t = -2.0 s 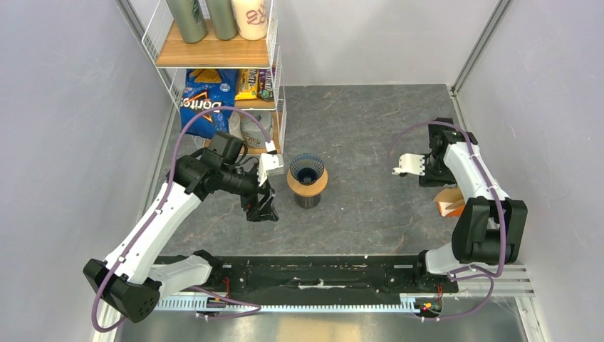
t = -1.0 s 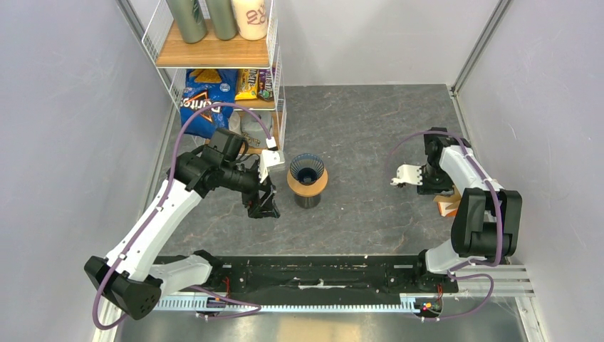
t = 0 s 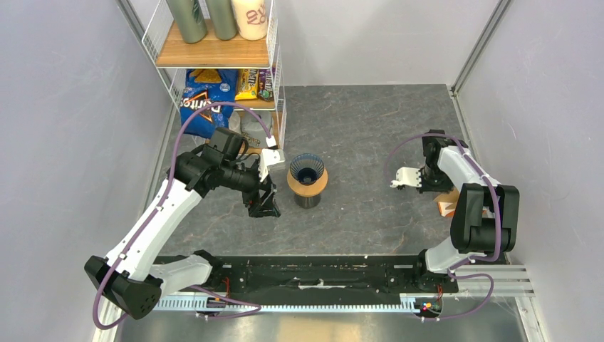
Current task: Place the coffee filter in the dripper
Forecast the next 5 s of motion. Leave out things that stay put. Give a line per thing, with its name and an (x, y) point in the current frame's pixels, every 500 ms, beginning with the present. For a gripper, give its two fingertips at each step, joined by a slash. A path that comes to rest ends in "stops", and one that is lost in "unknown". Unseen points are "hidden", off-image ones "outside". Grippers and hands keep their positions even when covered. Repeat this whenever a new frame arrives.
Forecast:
brown paper coffee filter: (450, 197) (448, 195) (442, 185) (420, 164) (368, 180) (347, 174) (336, 159) (324, 146) (312, 140) (311, 141) (318, 163)
robot's left gripper: (276, 192)/(280, 214) (278, 191)/(282, 212) (280, 187)/(285, 208) (289, 167)/(294, 190) (312, 163)/(315, 192) (329, 175)/(329, 201) (335, 185)/(335, 185) (305, 146)/(305, 146) (283, 143)/(283, 143) (283, 146)/(283, 146) (283, 156)/(288, 173)
robot's right gripper: (447, 193)/(447, 193) (445, 191)/(445, 191) (439, 179)/(439, 179) (412, 160)/(412, 160) (362, 174)/(362, 174) (350, 188)/(350, 188) (344, 184)/(344, 184) (358, 149)/(373, 124) (329, 171)/(330, 144) (315, 167)/(313, 149) (318, 164)/(318, 164)

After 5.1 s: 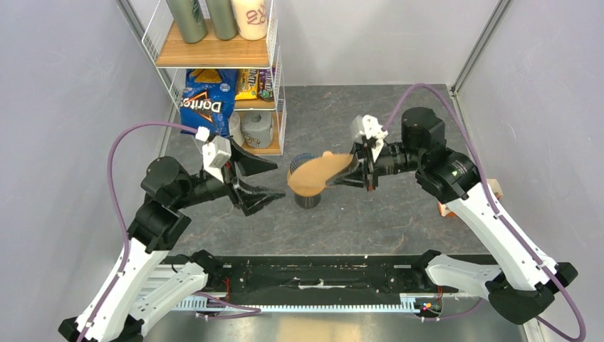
brown paper coffee filter: (320, 172) (314, 207) (309, 203) (309, 205) (311, 204) (309, 204) (309, 205) (310, 202) (313, 197) stops
robot's left gripper: (279, 165)/(286, 190) (298, 181)/(300, 207) (305, 202)/(305, 202) (304, 204)/(304, 204) (306, 198)/(306, 198) (308, 194)/(308, 194) (309, 206)/(309, 206) (310, 203)/(310, 203) (311, 202)/(311, 202) (310, 194)/(310, 194) (305, 199)/(305, 199)
robot's right gripper: (326, 182)/(326, 182) (324, 214)/(324, 214) (319, 210)/(317, 198) (317, 197)/(316, 193) (308, 197)/(308, 197) (306, 195)/(306, 195) (306, 184)/(306, 184) (308, 186)/(308, 186) (310, 189)/(310, 189) (311, 193)/(311, 193) (322, 202)/(322, 168)

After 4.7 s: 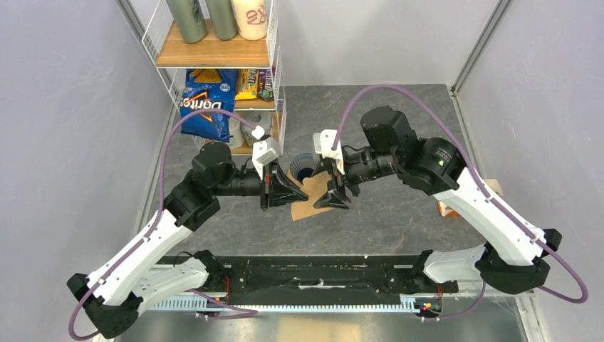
brown paper coffee filter: (311, 197) (311, 198) (314, 199) (317, 215) (318, 216) (318, 218) (317, 219) (315, 219) (312, 216) (309, 213) (308, 210)
robot's left gripper: (308, 196)/(308, 196) (304, 195)/(304, 195) (304, 194)/(304, 206) (293, 206)/(292, 218) (299, 207)/(298, 210) (301, 208)/(301, 208) (303, 209)/(303, 209) (304, 211)/(304, 211) (306, 208)/(305, 212) (309, 209)/(309, 215) (310, 213)/(310, 213)
robot's right gripper: (314, 205)/(311, 178) (323, 208)/(322, 180) (313, 195)/(313, 195) (318, 212)/(318, 212) (317, 214)/(317, 214) (317, 216)/(317, 216) (318, 221)/(318, 221) (316, 220)/(316, 220) (314, 217)/(314, 217) (311, 215)/(311, 215) (310, 214)/(310, 213)

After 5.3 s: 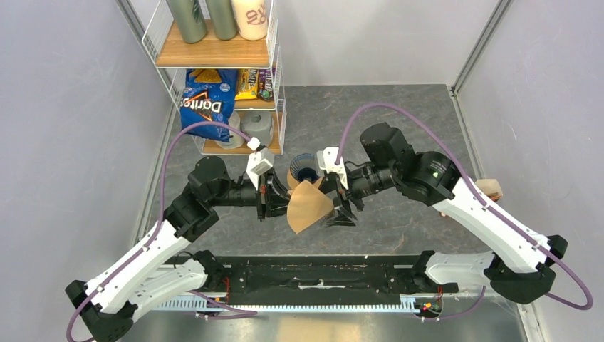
brown paper coffee filter: (308, 206) (310, 195) (308, 194) (304, 147) (303, 142) (302, 139) (304, 139) (304, 140) (305, 140) (311, 135) (323, 145)
robot's left gripper: (307, 207)/(307, 207) (310, 193)/(310, 193) (307, 192)/(307, 192) (303, 146)/(303, 146) (306, 140)/(306, 140) (306, 139)/(306, 139) (307, 140)/(307, 140) (305, 140)/(305, 140) (306, 137)/(306, 137) (309, 139)/(310, 139) (274, 131)/(287, 145)
robot's right gripper: (320, 224)/(315, 196) (322, 219)/(318, 193) (319, 209)/(319, 181) (307, 163)/(322, 140) (296, 154)/(312, 132) (305, 136)/(318, 121) (307, 139)/(323, 121) (309, 137)/(327, 120) (311, 133)/(326, 120) (323, 130)/(323, 130) (338, 140)/(338, 140)

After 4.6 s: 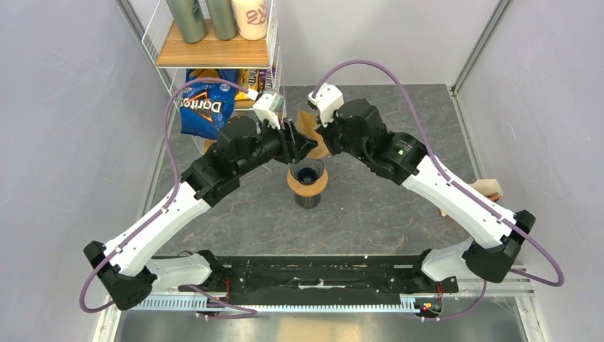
brown paper coffee filter: (313, 134) (327, 150) (326, 180) (327, 185) (330, 191) (327, 198) (325, 194) (320, 192) (319, 184) (319, 181) (322, 180)
robot's left gripper: (306, 139)/(317, 142) (271, 133)/(283, 150) (294, 172)/(296, 187) (304, 185)/(303, 199) (304, 188)/(303, 207) (310, 185)/(309, 199) (312, 194)/(312, 194) (304, 193)/(304, 193) (303, 185)/(303, 185) (305, 186)/(305, 186) (308, 187)/(308, 187)
robot's right gripper: (323, 130)/(323, 130) (333, 148)/(333, 148) (326, 183)/(326, 183) (327, 187)/(327, 187) (329, 189)/(329, 189) (326, 198)/(326, 198) (325, 199)/(325, 195) (321, 196)/(326, 173) (314, 183)/(318, 172) (314, 178)/(314, 176) (313, 176)/(313, 176)

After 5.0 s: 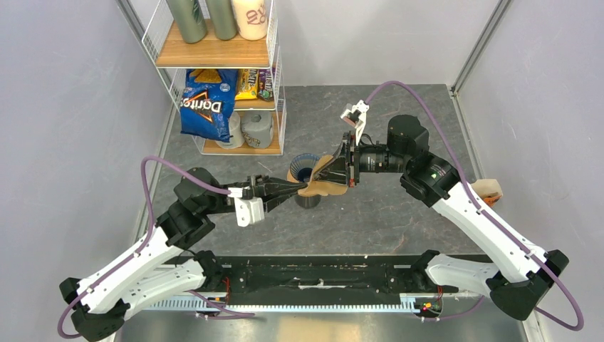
brown paper coffee filter: (323, 180) (323, 181) (323, 184) (323, 182) (336, 149) (335, 145) (335, 144) (332, 144) (330, 143) stops
robot's left gripper: (308, 186)/(308, 187) (305, 186)/(305, 189) (304, 181)/(305, 188) (303, 183)/(303, 185) (278, 150)/(295, 172) (293, 131)/(314, 146) (301, 128)/(323, 140) (305, 126)/(325, 136) (316, 131)/(325, 136) (318, 133)/(326, 137) (321, 135)/(322, 135)
robot's right gripper: (313, 176)/(313, 176) (312, 180)/(312, 180) (314, 180)/(314, 180) (314, 175)/(314, 175) (342, 140)/(342, 140) (343, 132)/(343, 132) (343, 130)/(343, 130) (339, 131)/(339, 131) stops

